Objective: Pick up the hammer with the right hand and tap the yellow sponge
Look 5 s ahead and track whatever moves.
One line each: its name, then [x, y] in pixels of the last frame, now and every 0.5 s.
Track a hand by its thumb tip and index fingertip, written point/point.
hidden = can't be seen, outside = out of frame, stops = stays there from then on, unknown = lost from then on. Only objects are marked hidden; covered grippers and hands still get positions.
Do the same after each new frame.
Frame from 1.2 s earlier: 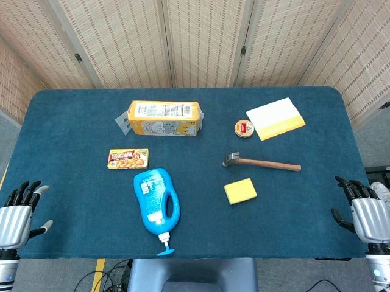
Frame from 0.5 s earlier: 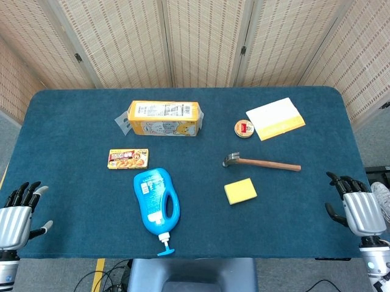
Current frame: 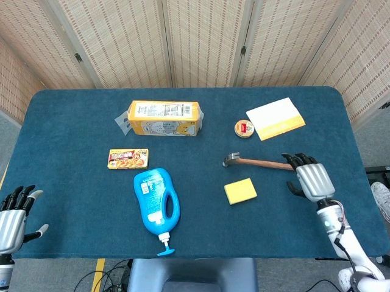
wooden-handled claw hammer: [261, 162] [261, 162] [261, 162] [261, 162] [261, 162] [261, 162] [261, 162] [264, 162] [270, 161] [279, 169] [282, 179]
left robot hand: [47, 226]/[42, 192] [47, 226]/[42, 193] [46, 226]/[41, 194] [44, 227]/[40, 195] [43, 228]/[39, 197] [42, 229]/[38, 199] [42, 229]/[38, 200] [42, 230]/[39, 201] [44, 230]/[40, 200] stops
right robot hand: [288, 182]/[283, 155] [267, 171]/[260, 147] [256, 170]/[249, 147] [249, 169]/[243, 150] [246, 167]/[240, 153] [246, 167]/[241, 154] [246, 166]/[241, 155] [246, 166]/[242, 155] [249, 166]/[245, 157] [255, 176]/[251, 168] [258, 186]/[253, 179]

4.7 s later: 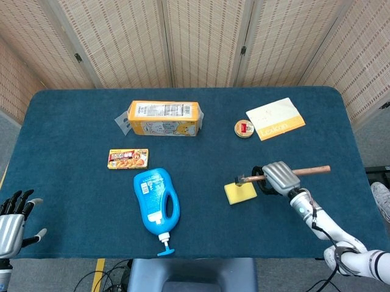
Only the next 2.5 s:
wooden-handled claw hammer: [282, 175] [281, 182] [277, 179] [280, 183] [281, 173] [269, 163]
right robot hand: [258, 182]/[253, 175] [257, 188]/[253, 182] [254, 184]/[249, 177] [257, 189]/[253, 182] [259, 177]/[255, 169] [252, 168]/[247, 150]

